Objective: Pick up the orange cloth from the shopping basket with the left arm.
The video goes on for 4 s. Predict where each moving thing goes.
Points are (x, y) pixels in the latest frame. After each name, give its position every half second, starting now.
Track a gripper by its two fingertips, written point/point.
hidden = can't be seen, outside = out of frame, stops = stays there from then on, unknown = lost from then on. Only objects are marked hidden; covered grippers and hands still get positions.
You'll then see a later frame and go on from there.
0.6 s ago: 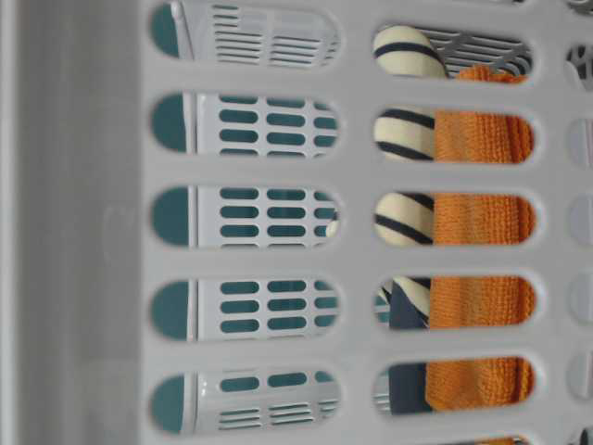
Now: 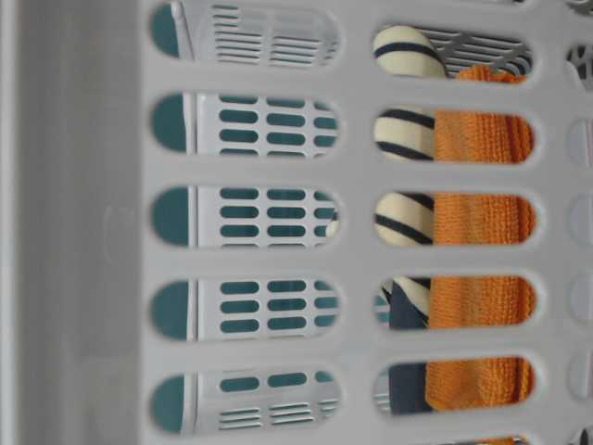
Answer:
black robot gripper: outside outside outside (432, 243)/(423, 278) (531, 246)/(522, 267) (526, 253)/(523, 265) outside outside outside

